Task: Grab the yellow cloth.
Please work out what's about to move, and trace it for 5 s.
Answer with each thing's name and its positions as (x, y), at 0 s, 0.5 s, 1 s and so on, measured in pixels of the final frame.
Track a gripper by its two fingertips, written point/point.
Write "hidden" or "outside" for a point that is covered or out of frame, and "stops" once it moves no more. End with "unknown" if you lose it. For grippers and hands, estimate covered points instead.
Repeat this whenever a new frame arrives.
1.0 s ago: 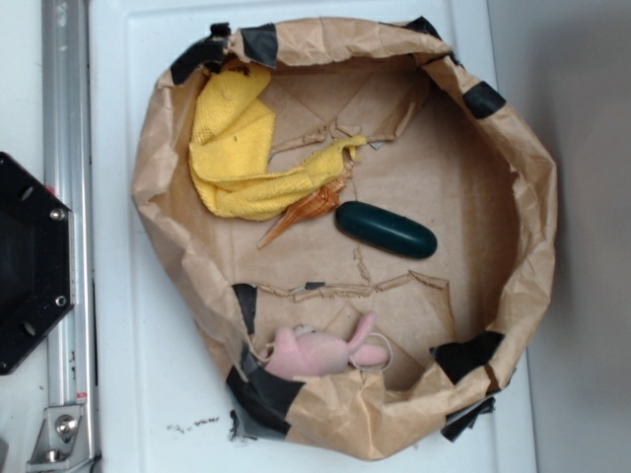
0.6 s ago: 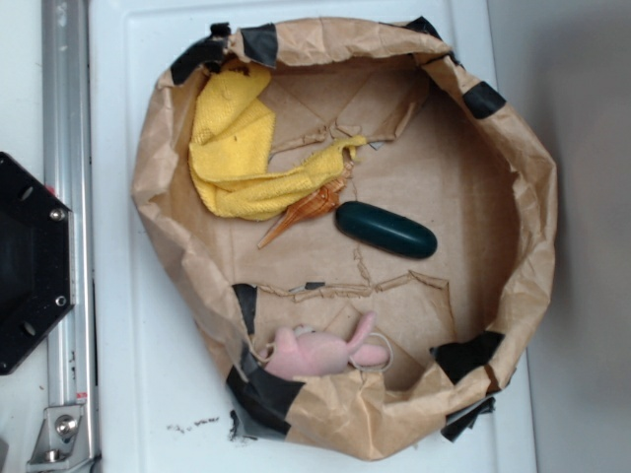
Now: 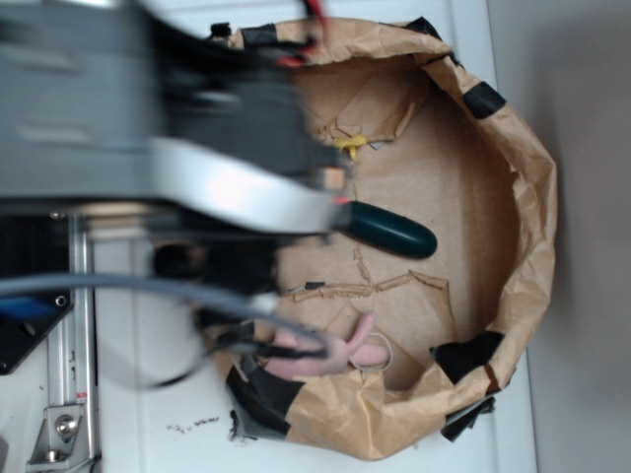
yellow cloth: (252, 158) (252, 158) (258, 151) (255, 154) (252, 158) (252, 158) (252, 158) (252, 158) (252, 158) (253, 152) (256, 141)
black robot gripper: (242, 278)/(271, 148) (262, 227)/(300, 130) (253, 170)/(287, 97) (262, 211)/(293, 120) (271, 251)/(299, 143) (270, 238)/(302, 137) (268, 223)/(305, 128) (256, 221)/(296, 131) (248, 224)/(292, 140) (248, 206)/(290, 124) (261, 181)/(285, 122)

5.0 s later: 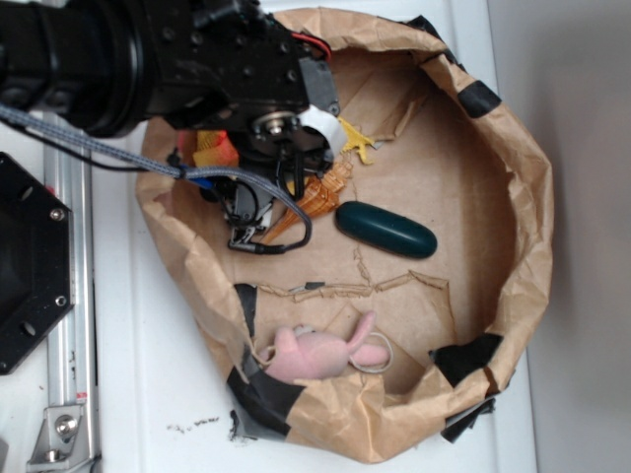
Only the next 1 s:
black robot gripper: (261, 181)/(285, 122) (264, 173)/(278, 138) (269, 181)/(276, 161)

